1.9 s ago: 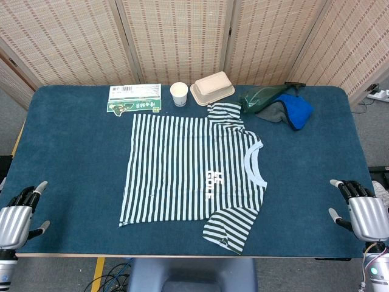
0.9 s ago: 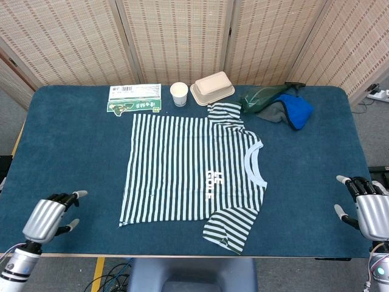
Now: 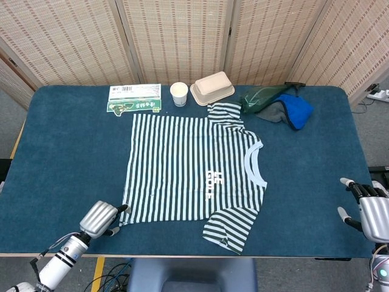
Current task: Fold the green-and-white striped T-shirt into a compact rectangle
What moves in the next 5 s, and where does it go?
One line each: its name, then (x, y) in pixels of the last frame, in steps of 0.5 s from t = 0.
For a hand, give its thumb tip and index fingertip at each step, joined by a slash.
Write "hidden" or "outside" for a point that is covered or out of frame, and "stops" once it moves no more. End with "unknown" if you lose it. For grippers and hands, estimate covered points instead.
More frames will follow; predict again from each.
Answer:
left robot hand: (119, 229)/(129, 210) (123, 226)/(134, 207) (128, 222)/(138, 205) (132, 215)/(139, 206) (134, 210)/(139, 207) (134, 210)/(139, 206) (134, 210)/(139, 206) (134, 209)/(139, 205) (134, 209)/(139, 206) (133, 208)/(137, 205) (127, 210)/(130, 207)
right robot hand: (339, 208)/(342, 179) (342, 210)/(346, 181) (345, 211)/(349, 182) (344, 211)/(348, 182) (334, 209)/(335, 182) (290, 214)/(282, 192) (263, 220)/(256, 206) (257, 218)/(250, 206) (253, 215)/(246, 208) (250, 213)/(245, 208) (251, 217)/(246, 211)

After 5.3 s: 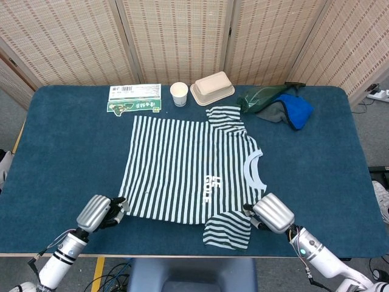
green-and-white striped T-shirt: (194, 175) (190, 184) (188, 195) (189, 196) (190, 188) (191, 184) (190, 180) (189, 177) (189, 175) stops
left robot hand: (123, 211)/(127, 207) (108, 221)/(112, 217) (99, 235)/(104, 232) (102, 236)/(106, 233) (113, 211)/(117, 207) (122, 188)/(126, 183) (127, 173)/(132, 168) (129, 163)/(133, 158) (128, 159)/(133, 153) (127, 157)/(132, 152) (126, 156)/(131, 150)
right robot hand: (252, 220)/(247, 212) (254, 231)/(249, 223) (262, 243)/(257, 235) (267, 245)/(261, 236) (263, 227)/(258, 220) (255, 208)/(250, 201) (248, 191)/(244, 184) (246, 180)/(242, 173) (244, 174)/(240, 167) (243, 171)/(239, 163) (244, 168)/(239, 161)

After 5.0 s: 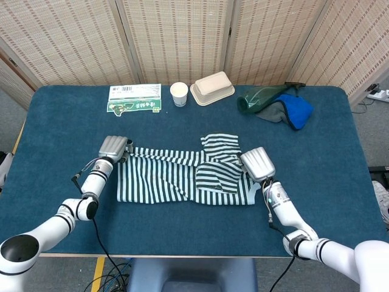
left robot hand: (126, 156)/(131, 150) (122, 159)/(127, 127) (115, 159)/(117, 127) (107, 167)/(109, 133) (105, 174)/(107, 141) (103, 178)/(106, 143) (100, 179)/(101, 145) (95, 185)/(96, 150) (91, 192)/(91, 157) (88, 197)/(88, 162) (86, 202)/(86, 168)
right robot hand: (244, 168)/(239, 161) (246, 164)/(239, 146) (244, 165)/(236, 141) (241, 181)/(233, 162) (238, 195)/(231, 182) (236, 193)/(230, 184) (235, 178)/(231, 171) (236, 151)/(233, 142) (234, 135)/(230, 126) (228, 133)/(224, 124) (223, 136)/(219, 127)

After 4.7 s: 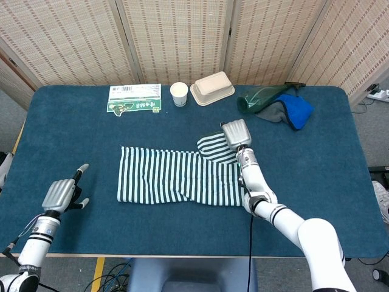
left robot hand: (88, 200)/(88, 165) (85, 204)/(85, 170) (84, 208)/(83, 173) (84, 209)/(83, 174) (84, 209)/(83, 175) (84, 210)/(85, 176) (86, 212)/(88, 178) (86, 214)/(88, 178) (87, 212)/(89, 177) (86, 206)/(89, 172) (91, 196)/(98, 163)
right robot hand: (226, 134)/(221, 125) (221, 137)/(217, 127) (220, 138)/(216, 129) (222, 138)/(219, 132) (222, 139)/(220, 133) (218, 147)/(214, 140) (224, 166)/(219, 160) (226, 187)/(219, 181) (226, 177)/(218, 163) (213, 175)/(206, 162) (211, 177)/(203, 163)

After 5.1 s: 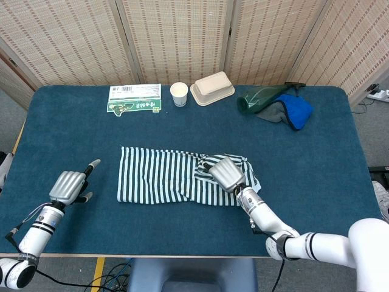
green-and-white striped T-shirt: (187, 178) (187, 178) (187, 178) (187, 178) (187, 178) (187, 178) (187, 178) (177, 178) (152, 179) (133, 179) (142, 179)
left robot hand: (92, 194)/(100, 161) (101, 179)/(113, 161) (114, 179)/(128, 164) (117, 176)/(131, 161) (124, 175)/(137, 161) (128, 172)/(136, 164) (134, 174)/(138, 169) (120, 173)/(124, 167) (90, 174)/(94, 168) (72, 174)/(77, 168) (101, 174)/(106, 168)
right robot hand: (211, 177)/(202, 163) (241, 178)/(227, 156) (255, 178)/(242, 155) (259, 177)/(246, 154) (263, 176)/(250, 153) (262, 176)/(250, 154) (262, 176)/(250, 154) (261, 178)/(249, 156) (259, 181)/(246, 158) (259, 182)/(246, 159) (264, 180)/(252, 156)

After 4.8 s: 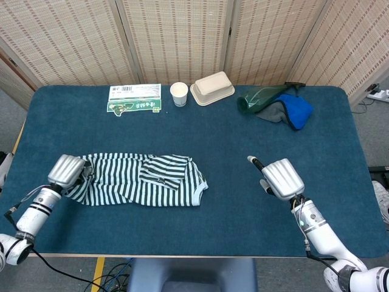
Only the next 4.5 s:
green-and-white striped T-shirt: (135, 179) (152, 179) (164, 178) (168, 179) (168, 179) (171, 181) stops
left robot hand: (85, 176)/(89, 170) (125, 171)/(130, 165) (161, 170)/(165, 164) (181, 173)/(186, 167) (191, 178)/(196, 172) (193, 179)/(208, 147) (164, 175)/(176, 138) (126, 176)/(130, 137) (80, 191)/(75, 152) (60, 203)/(51, 164)
right robot hand: (261, 181)/(249, 158) (269, 178)/(257, 155) (273, 177)/(262, 153) (276, 177)/(265, 152) (278, 177)/(267, 153) (279, 176)/(269, 152) (285, 177)/(275, 152) (295, 180)/(287, 154) (312, 188)/(306, 161) (322, 194)/(317, 166)

